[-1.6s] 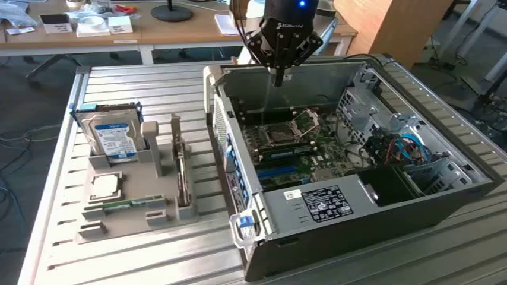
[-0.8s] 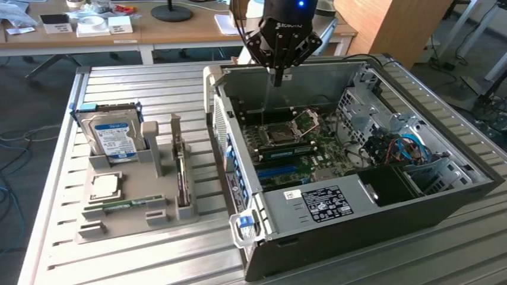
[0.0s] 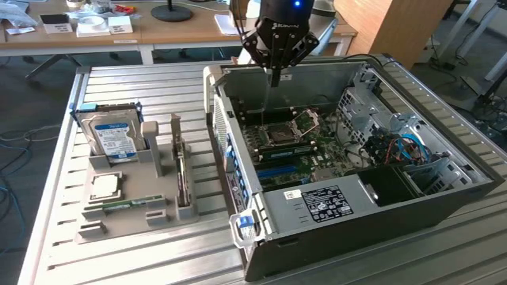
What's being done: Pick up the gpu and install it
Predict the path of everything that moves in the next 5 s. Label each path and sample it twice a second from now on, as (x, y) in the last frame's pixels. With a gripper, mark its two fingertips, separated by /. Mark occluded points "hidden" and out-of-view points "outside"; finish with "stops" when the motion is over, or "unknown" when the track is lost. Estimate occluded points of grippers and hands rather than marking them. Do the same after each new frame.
gripper: (272, 84)/(271, 84) (267, 85)/(267, 85) (262, 86)/(261, 86) (255, 86)/(255, 86) (248, 87)/(248, 87) (242, 88)/(242, 88) (237, 88)/(237, 88) (231, 89)/(230, 89) (223, 90)/(222, 90) (213, 91)/(213, 91) (204, 92)/(203, 92)

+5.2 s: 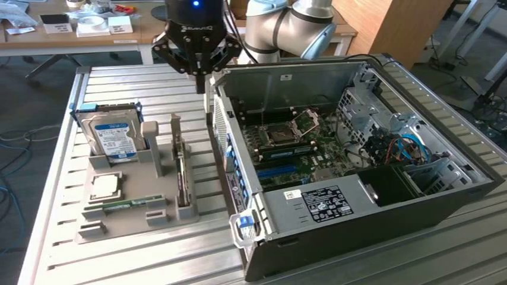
gripper: (200, 92)/(199, 92) (192, 93)/(191, 93) (184, 94)/(184, 94) (176, 95)/(176, 95) (170, 96)/(169, 96) (170, 96)/(169, 96) (170, 98)/(169, 98) (170, 102)/(169, 102) (169, 103)/(168, 103) stops

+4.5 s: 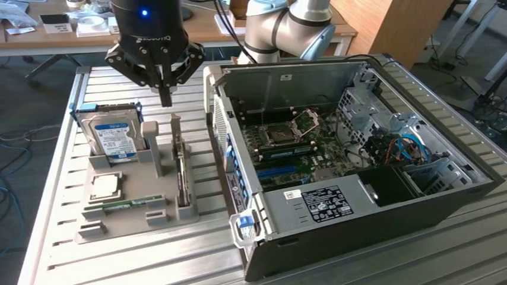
gripper: (168, 105)/(168, 105) (167, 107)/(167, 107) (167, 107)/(167, 107) (167, 107)/(167, 107) (168, 107)/(166, 107) (174, 106)/(160, 107) (177, 106)/(156, 107) stops

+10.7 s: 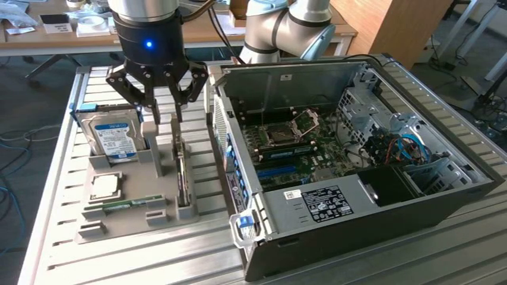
gripper: (180, 121)/(160, 123) (180, 124)/(160, 125) (180, 126)/(161, 128) (181, 127)/(161, 129) (181, 128)/(161, 129) (181, 128)/(161, 130) (181, 131)/(162, 133) (181, 131)/(162, 133) (181, 131)/(162, 133) (181, 133)/(162, 135) (182, 136)/(163, 137)

